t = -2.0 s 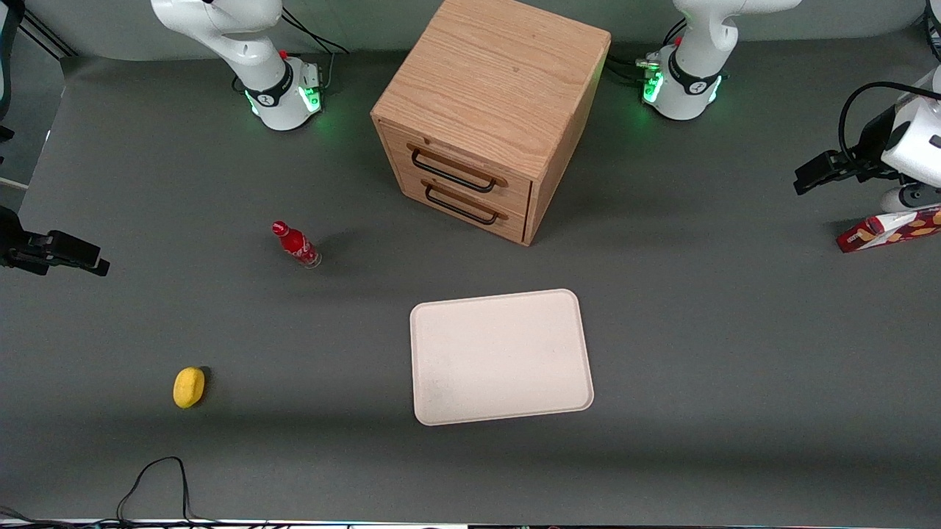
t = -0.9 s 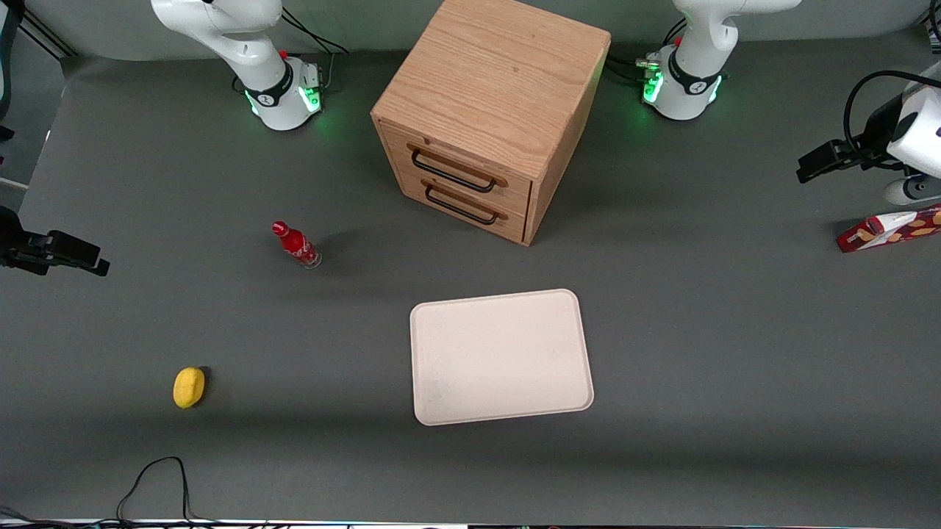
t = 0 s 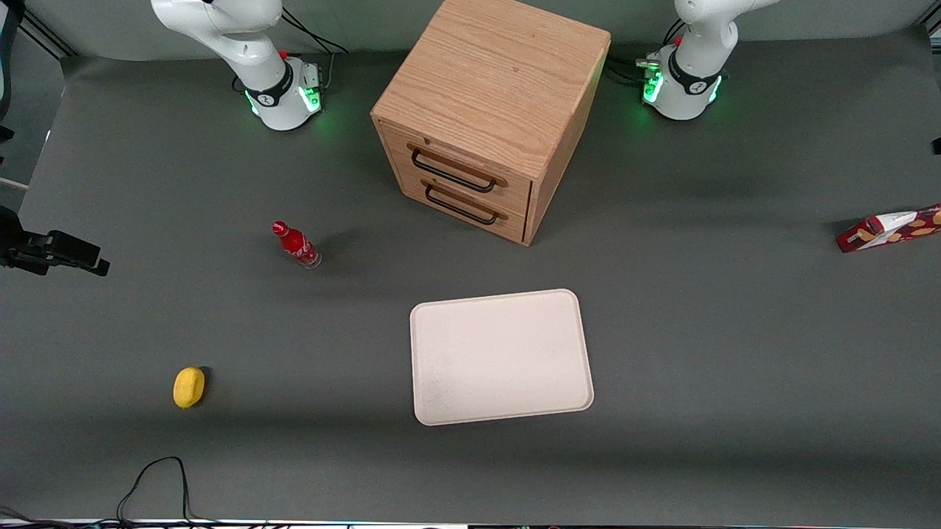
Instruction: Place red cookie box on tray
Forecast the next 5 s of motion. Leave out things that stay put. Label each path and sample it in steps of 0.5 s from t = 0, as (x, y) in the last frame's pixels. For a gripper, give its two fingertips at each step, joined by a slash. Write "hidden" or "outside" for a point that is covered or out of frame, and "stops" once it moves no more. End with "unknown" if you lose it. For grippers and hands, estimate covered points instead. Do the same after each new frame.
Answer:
red cookie box: (894, 229) (894, 229) (894, 229) (894, 229) (894, 229) (894, 229) (894, 229) (894, 229) (901, 229) (926, 225) (935, 221)
gripper: (938, 149)/outside outside outside outside outside (921, 186)/outside (905, 203)/(923, 236) (906, 218)/(911, 228) (911, 229)/(912, 230) outside outside

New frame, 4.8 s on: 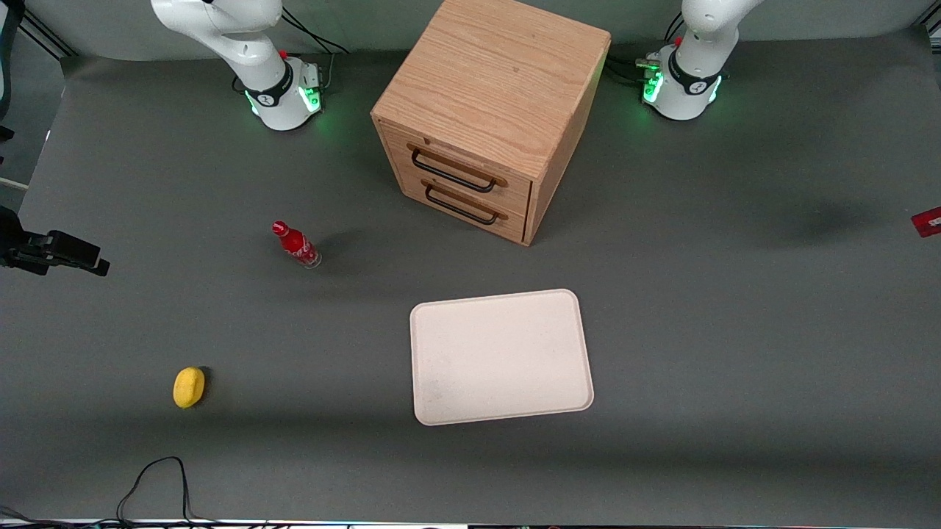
red cookie box: (939, 217) (928, 226) (862, 236) (749, 251) (633, 286) (575, 325) (565, 341) stops
gripper: outside outside (889, 227)/(891, 228) (741, 245)/(742, 245) (634, 283)/(636, 283) (561, 325)/(562, 325) (564, 341)/(565, 341) (564, 341)/(565, 341) (558, 345)/(581, 343) (578, 358)/(622, 351) (638, 324)/(690, 315)

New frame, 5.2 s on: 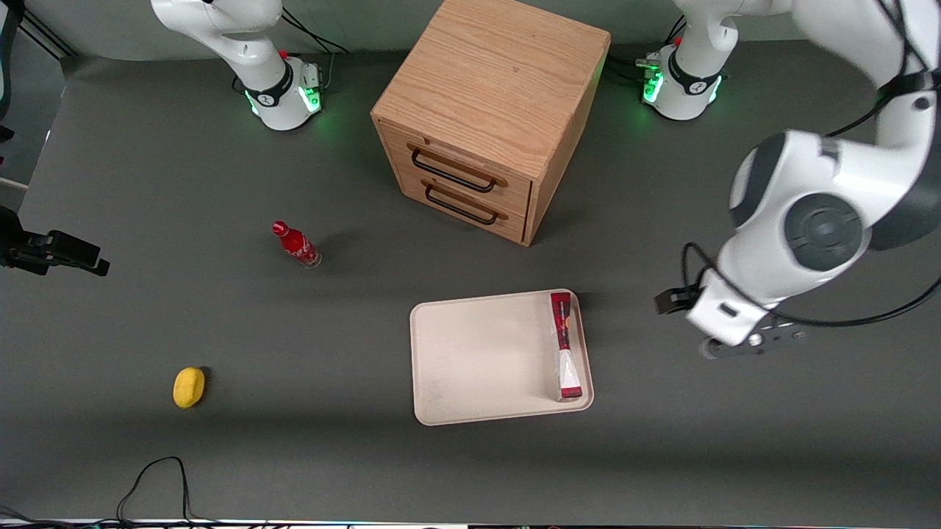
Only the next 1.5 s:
gripper: (669, 309)/(722, 299) (774, 254)/(830, 242) (837, 202)/(898, 189) unknown

